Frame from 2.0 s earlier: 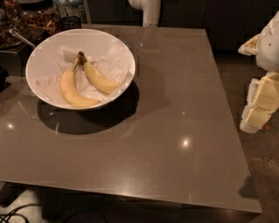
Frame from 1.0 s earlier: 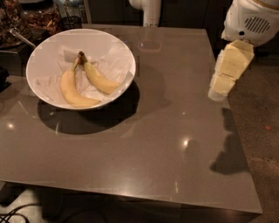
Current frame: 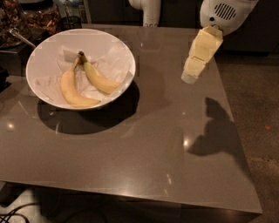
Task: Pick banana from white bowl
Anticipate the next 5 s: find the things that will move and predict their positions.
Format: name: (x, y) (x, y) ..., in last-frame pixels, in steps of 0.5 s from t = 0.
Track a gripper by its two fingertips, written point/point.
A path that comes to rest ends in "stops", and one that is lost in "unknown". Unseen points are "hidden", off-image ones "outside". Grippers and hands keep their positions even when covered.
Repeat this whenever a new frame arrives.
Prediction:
robot gripper: (187, 81)/(205, 30) (174, 80)/(196, 30) (165, 79)/(193, 31) (148, 76)/(184, 32) (121, 76)/(164, 34) (94, 75)/(145, 36) (78, 74)/(131, 38) (71, 73)/(123, 42) (71, 72)/(117, 45) (73, 72)/(114, 48) (80, 74)/(115, 53)

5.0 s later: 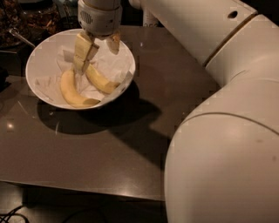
robot gripper: (80, 74)/(115, 53) (82, 77)/(113, 58) (83, 79)/(111, 62) (85, 80)/(109, 65) (86, 82)/(106, 68) (88, 84)/(106, 71) (91, 85)/(108, 73) (93, 87)/(109, 75) (94, 90)/(109, 79) (94, 93)/(107, 83) (97, 91)/(104, 84)

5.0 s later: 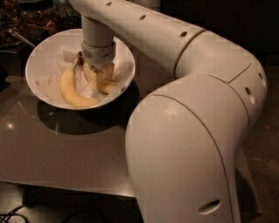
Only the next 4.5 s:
yellow banana with greenish stem: (98, 79) (99, 75) (99, 71) (98, 69) (96, 69) (94, 69) (91, 70) (80, 71) (69, 73) (61, 74)
robot gripper: (97, 91)/(104, 84) (99, 87)/(106, 80) (98, 84)/(105, 75) (97, 81)/(105, 73) (94, 82)/(102, 73) (90, 83)/(100, 74) (87, 84)/(97, 75) (77, 87)/(87, 77) (66, 90)/(78, 79) (60, 92)/(72, 81)

